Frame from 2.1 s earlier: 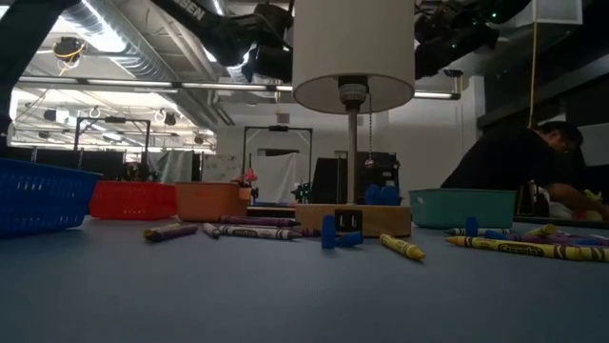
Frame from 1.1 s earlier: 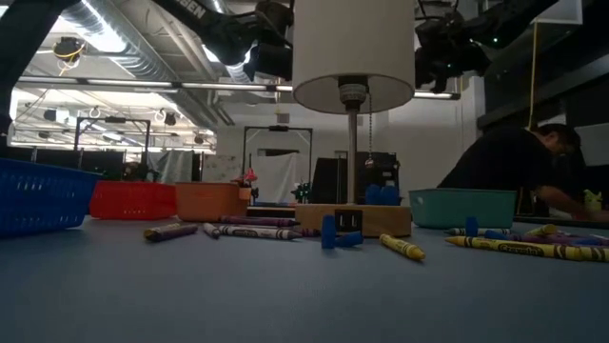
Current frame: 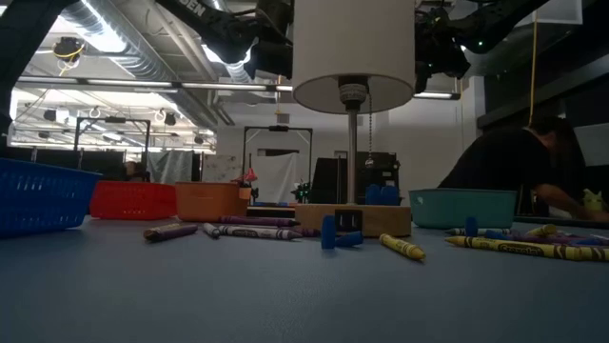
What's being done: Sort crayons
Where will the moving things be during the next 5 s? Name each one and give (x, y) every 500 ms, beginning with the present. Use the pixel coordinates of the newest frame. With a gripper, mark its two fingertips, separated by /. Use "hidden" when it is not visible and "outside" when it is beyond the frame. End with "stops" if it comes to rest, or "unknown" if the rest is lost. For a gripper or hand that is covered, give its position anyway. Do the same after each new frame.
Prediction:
white crayon: hidden hidden hidden hidden hidden hidden (436, 117) (445, 150) (449, 163) hidden hidden
robot's left gripper: (360, 75)/(360, 76) (360, 75)/(360, 76) (360, 76)/(360, 77) (357, 79)/(360, 81) (335, 79)/(339, 82) (279, 105)/(280, 106) (245, 130)/(243, 126) (199, 177)/(197, 173) (190, 180)/(188, 177) (188, 175)/(181, 171) (183, 169)/(166, 167)
robot's right gripper: (362, 67)/(359, 64) (362, 67)/(359, 64) (360, 68)/(359, 67) (359, 83)/(358, 82) (382, 114)/(382, 113) (414, 103)/(413, 103) (429, 111)/(428, 111) (439, 152)/(438, 152) (442, 159)/(441, 159) stops

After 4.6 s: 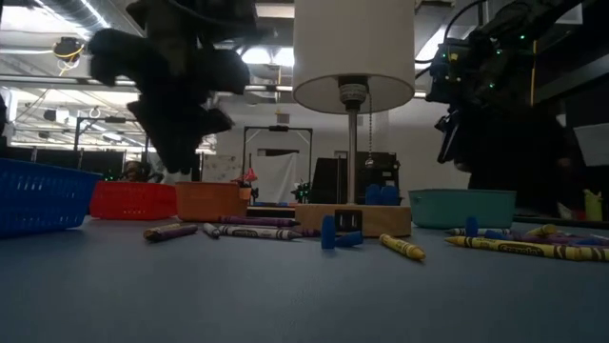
yellow crayon: (162, 231) (162, 231) (162, 231) (162, 231) (163, 232) (167, 231) (180, 217) (158, 156) (71, 117) (41, 129) hidden
purple crayon: (173, 232) (173, 232) (173, 232) (174, 232) (176, 233) (182, 233) (200, 232) stops
robot's left gripper: (184, 174)/(174, 170) (184, 170)/(167, 168) (183, 214)/(165, 215) (171, 230)/(152, 231) (166, 238)/(146, 239) (154, 240)/(144, 240) (166, 225)/(164, 225) (150, 140)/(149, 139) (38, 102)/(36, 101) outside outside

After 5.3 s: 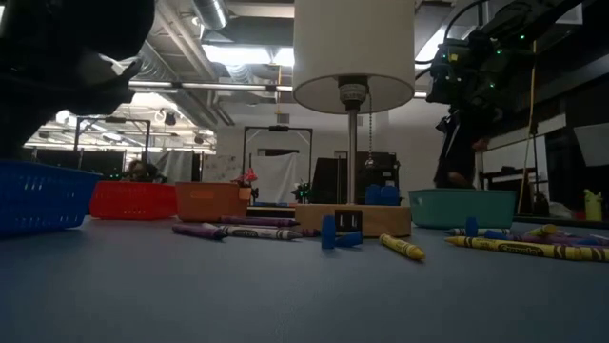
purple crayon: (199, 232) (199, 232) (199, 232) (199, 232) (199, 232) (199, 232) (202, 232) (208, 231) (212, 228) (205, 199) (210, 190)
robot's left gripper: (9, 144)/(4, 145) (18, 147)/(1, 150) (70, 136)/(60, 138) (198, 142)/(191, 141) (192, 180)/(183, 180) (188, 224)/(178, 226) (183, 238)/(173, 240) (176, 240)/(174, 241) (185, 229)/(184, 229) (180, 192)/(179, 192) (188, 179)/(188, 179)

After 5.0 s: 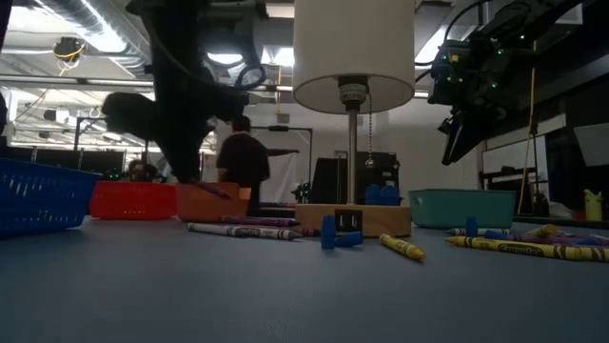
purple crayon: (210, 190) (214, 180) (218, 171) hidden hidden hidden hidden hidden hidden hidden hidden
robot's left gripper: (188, 179)/(188, 179) (211, 161)/(211, 161) (209, 164)/(209, 164) (204, 167)/(209, 168) stops
robot's right gripper: (449, 160)/(443, 163) (449, 160)/(443, 163) (449, 160)/(443, 163) (450, 160)/(444, 163) (449, 159)/(444, 163) (449, 126)/(443, 132) (468, 108)/(455, 114) (476, 124)/(464, 125) (501, 149)/(493, 150) (503, 161)/(498, 162) (477, 159)/(480, 163)

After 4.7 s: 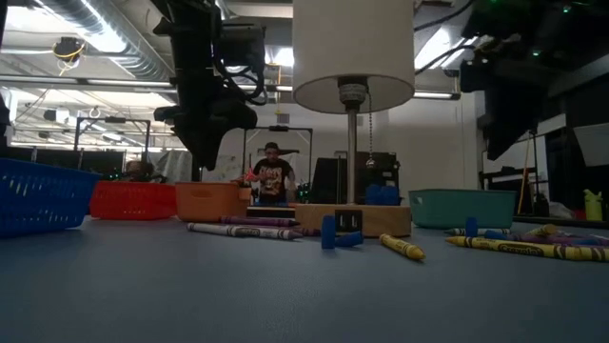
white crayon: (479, 232) (479, 232) (479, 232) (479, 232) (479, 232) (479, 232) (464, 230) (462, 223) (458, 208) (454, 194) (453, 184)
robot's right gripper: (487, 155)/(488, 159) (479, 174)/(482, 178) (491, 203)/(493, 204) (496, 215)/(495, 216) (498, 229)/(493, 229) (501, 238)/(496, 237) (499, 238)/(498, 238) (491, 227)/(490, 227) (488, 211)/(488, 211) (481, 196)/(481, 196) (478, 176)/(478, 176)

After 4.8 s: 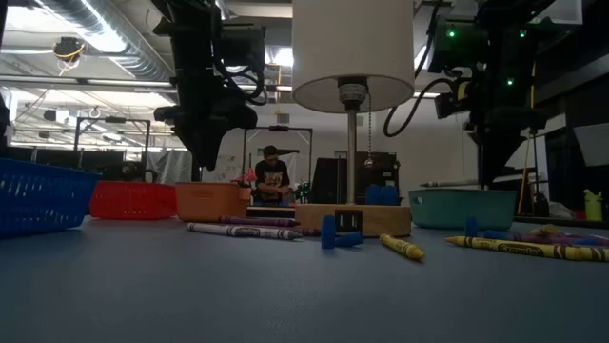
robot's left gripper: (205, 167)/(211, 168) (205, 167)/(211, 168) (205, 167)/(211, 168) (205, 167)/(211, 168) (219, 167)/(226, 167) (225, 160)/(228, 160) (253, 149)/(250, 148) (262, 185)/(259, 186) (257, 215)/(254, 218) (257, 217)/(254, 219) (254, 222)/(253, 223)
robot's right gripper: (482, 184)/(482, 183) (478, 168)/(478, 167) (477, 165)/(477, 164) stops

